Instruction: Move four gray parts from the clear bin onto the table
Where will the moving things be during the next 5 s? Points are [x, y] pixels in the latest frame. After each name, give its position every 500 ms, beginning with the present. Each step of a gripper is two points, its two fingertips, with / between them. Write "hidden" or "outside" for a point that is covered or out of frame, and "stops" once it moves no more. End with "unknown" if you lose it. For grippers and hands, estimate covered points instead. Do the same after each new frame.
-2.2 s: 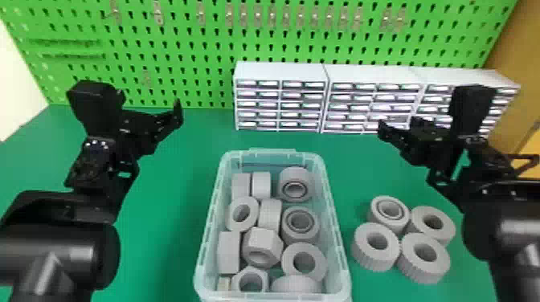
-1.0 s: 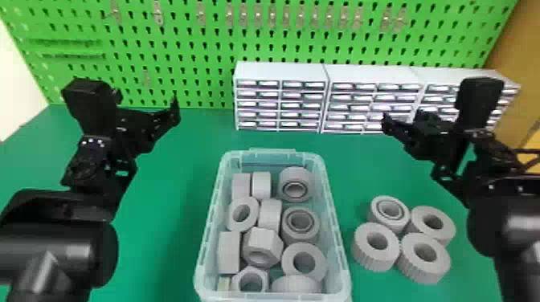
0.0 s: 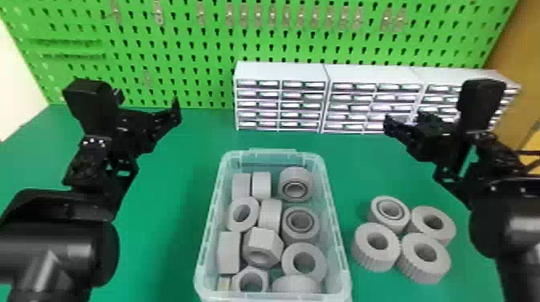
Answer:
robot's left gripper: [128, 91]/[178, 99] [132, 88]/[183, 98] [132, 86]/[183, 96] [126, 87]/[178, 96] [125, 85]/[177, 94] [123, 82]/[175, 91] [125, 76]/[178, 86] [126, 79]/[178, 88] [131, 84]/[182, 93] [135, 78]/[186, 88] [135, 77]/[186, 87]
robot's right gripper: [387, 115]/[417, 113] [385, 118]/[415, 115] [381, 119]/[411, 116] [380, 117]/[410, 114] [376, 109]/[406, 105] [375, 105]/[405, 101] [370, 105]/[399, 102] [371, 109]/[400, 105] [375, 118]/[404, 115] stops

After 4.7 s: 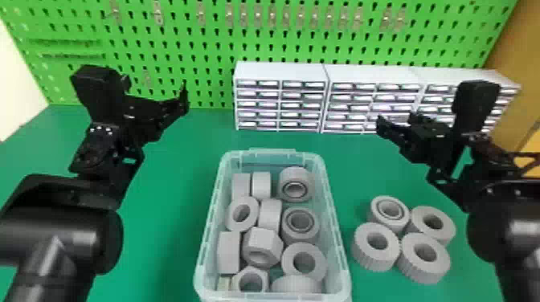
robot's right gripper: [380, 116]/[408, 113] [376, 115]/[405, 112] [372, 110]/[401, 108] [374, 115]/[403, 113] [369, 115]/[398, 112] [370, 112]/[399, 109] stops

